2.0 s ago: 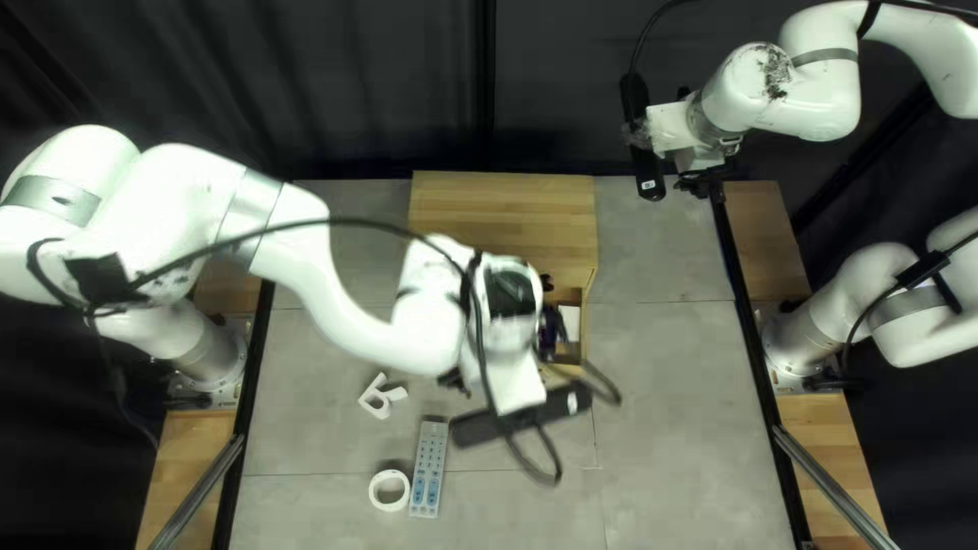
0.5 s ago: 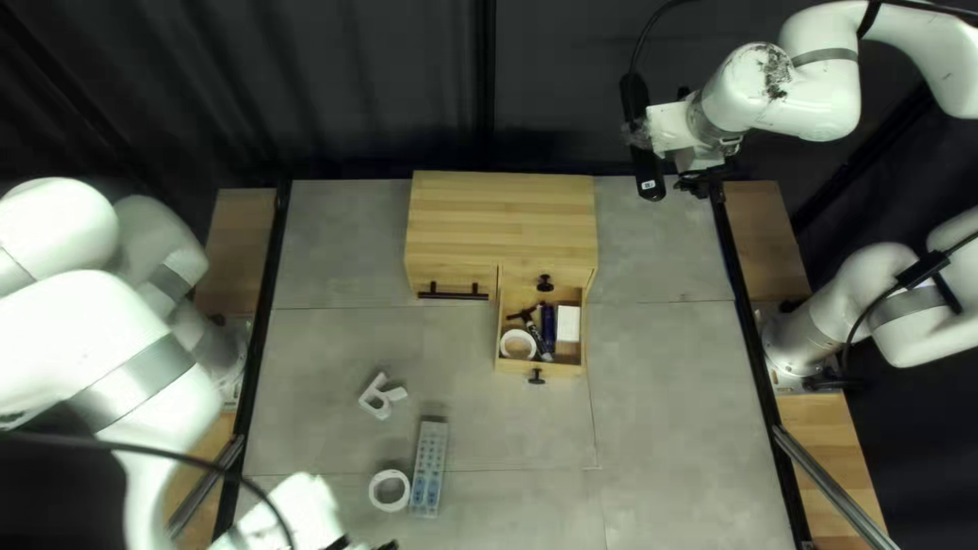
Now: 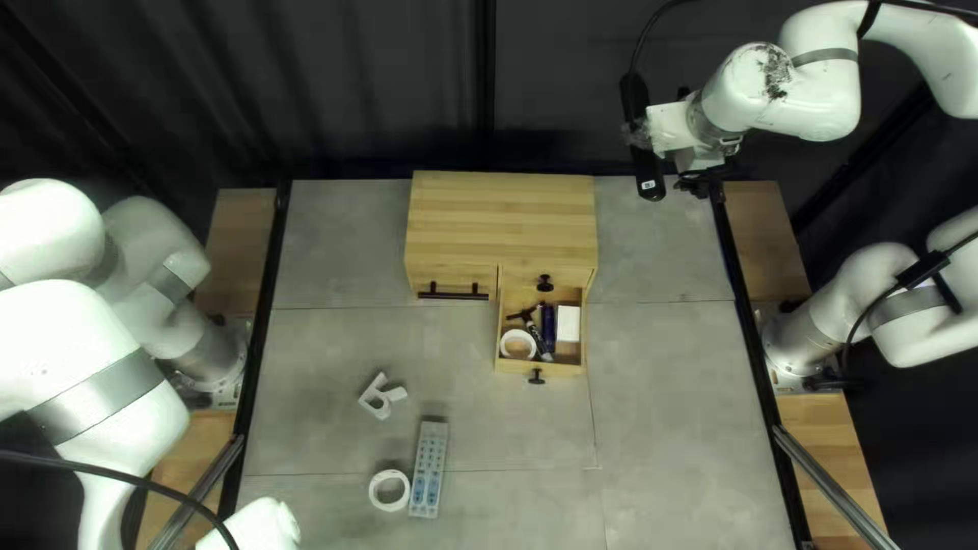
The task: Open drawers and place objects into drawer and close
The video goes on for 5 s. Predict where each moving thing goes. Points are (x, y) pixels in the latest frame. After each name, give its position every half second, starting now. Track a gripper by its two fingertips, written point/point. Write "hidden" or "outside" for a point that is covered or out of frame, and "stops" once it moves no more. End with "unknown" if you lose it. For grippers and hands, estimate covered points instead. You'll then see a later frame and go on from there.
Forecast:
right gripper: (669, 141)/(678, 186) (663, 180)/(684, 222) (657, 220)/(689, 258) (647, 267)/(691, 300) (615, 337)/(668, 357) (578, 380)/(634, 389) (553, 392)/(607, 399) (537, 409)/(589, 414) (520, 397)/(570, 400) (515, 390)/(566, 393) (514, 387)/(564, 390)

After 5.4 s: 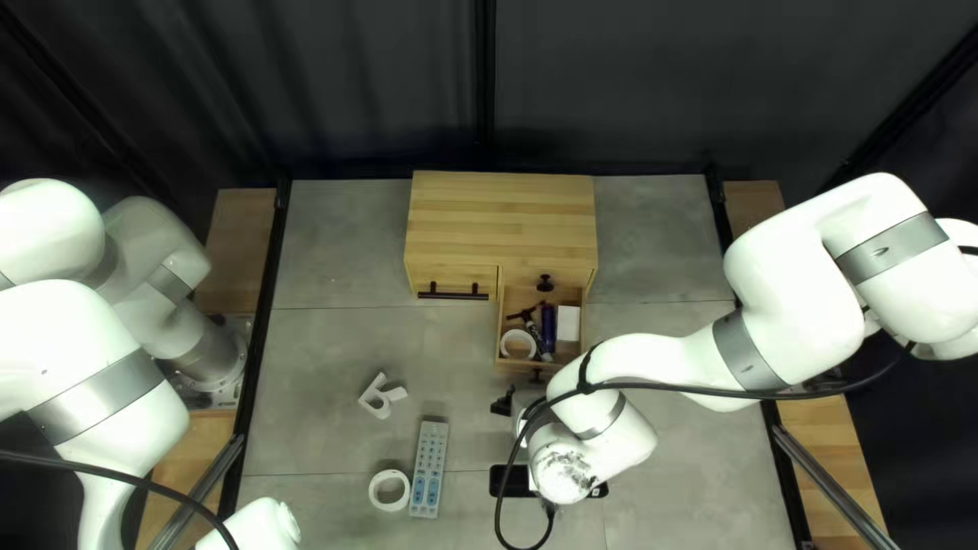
wooden drawer with black knob and stationery: (541, 330) (541, 330) (541, 330) (541, 330) (541, 329) (541, 325) (542, 318) (542, 307) (542, 297) (542, 288) (542, 282)
white tape roll: (518, 345) (518, 345) (518, 345) (518, 345) (518, 345) (519, 342) (521, 336) (521, 326) (521, 315) (521, 306) (521, 299)
dark blue cylindrical tool: (549, 332) (549, 332) (549, 332) (549, 332) (549, 331) (549, 327) (550, 321) (550, 311) (550, 301) (550, 293) (550, 287)
small white box: (569, 322) (569, 322) (569, 322) (569, 322) (569, 322) (569, 320) (570, 313) (569, 304) (569, 294) hidden hidden
right gripper: (513, 385)/(562, 388) (512, 379)/(561, 382) (512, 376)/(561, 379) (512, 374)/(561, 377) (512, 372)/(561, 375) (513, 365)/(562, 368) (515, 358)/(564, 361) (516, 345)/(564, 348) (516, 333)/(564, 336) (517, 321)/(565, 325) (518, 312)/(565, 317)

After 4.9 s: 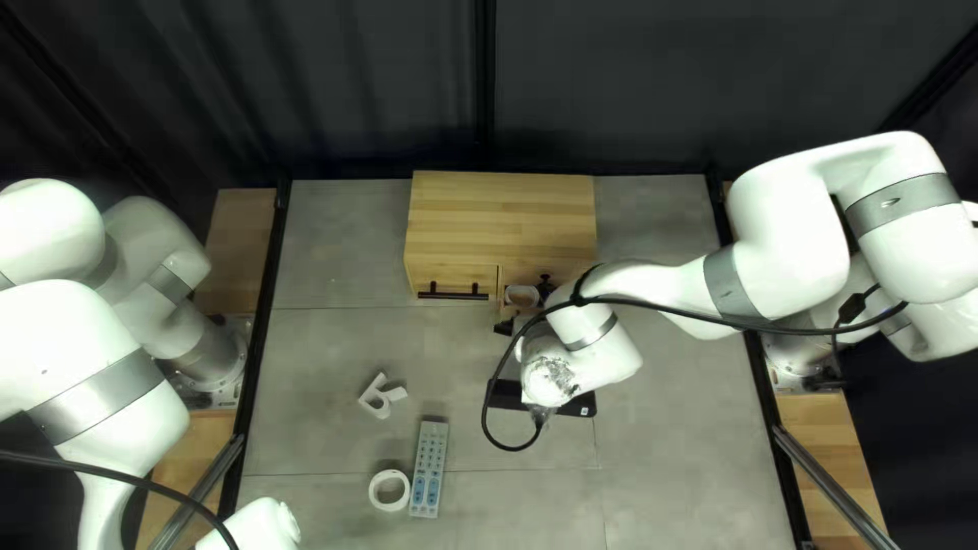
right gripper: (518, 313)/(565, 318) (518, 309)/(565, 313) (518, 304)/(565, 309) (520, 299)/(567, 303) (520, 295)/(567, 299) (523, 292)/(568, 297) (523, 292)/(569, 296) (523, 290)/(569, 294) (523, 288)/(569, 293) (523, 292)/(571, 297) (523, 295)/(577, 301)

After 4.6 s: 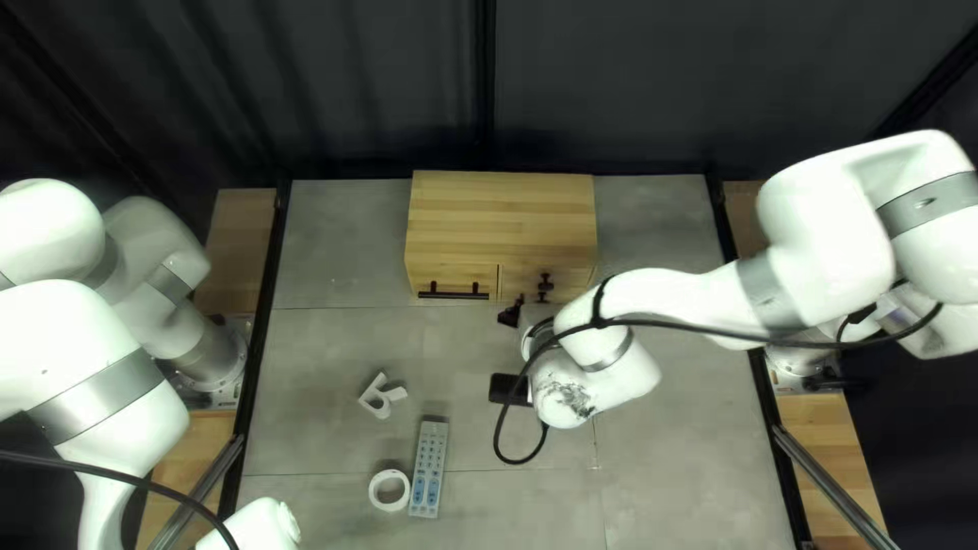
right gripper: (523, 295)/(572, 299) (522, 297)/(578, 303) (521, 318)/(578, 324) (521, 321)/(578, 327) (520, 319)/(575, 322) (519, 315)/(570, 319) (516, 305)/(567, 309) (516, 297)/(567, 301) (516, 291)/(567, 294) stops

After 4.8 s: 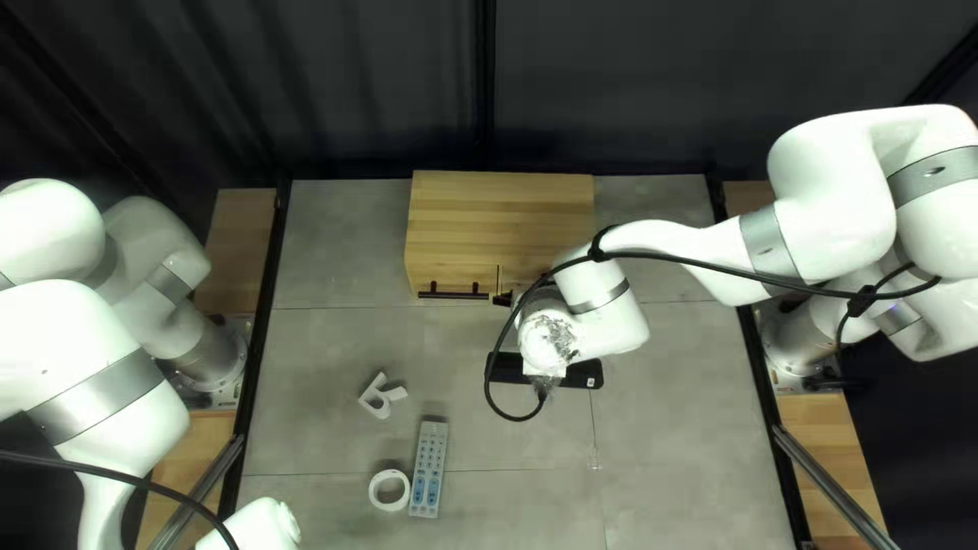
right gripper: (515, 287)/(565, 292) (528, 285)/(556, 288) (537, 284)/(549, 286) (538, 285)/(549, 286) (539, 286)/(549, 287) (539, 287)/(550, 289) (539, 290)/(550, 291) (539, 293)/(550, 294) (537, 296)/(548, 297) stops

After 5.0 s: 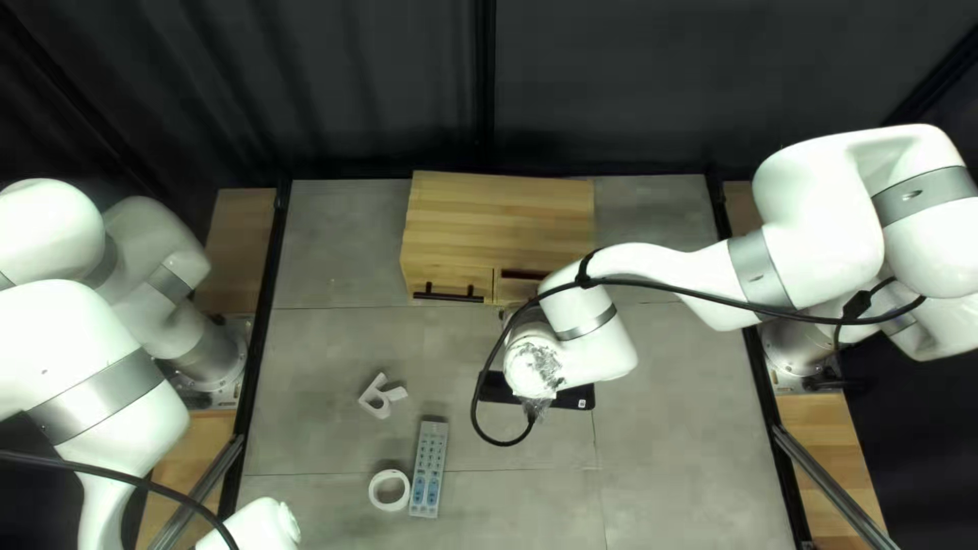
empty wooden drawer with black knob: (542, 264) (541, 268) (541, 271) (540, 275) (539, 279) (536, 282) stops
right gripper: (533, 302)/(544, 304) (532, 307)/(543, 308) (530, 311)/(541, 312) (529, 315)/(540, 316) (527, 319)/(538, 321) (524, 324)/(535, 325) (519, 328)/(536, 330) (499, 323)/(548, 329) (502, 311)/(552, 324) (507, 300)/(556, 318) (519, 283)/(562, 312)

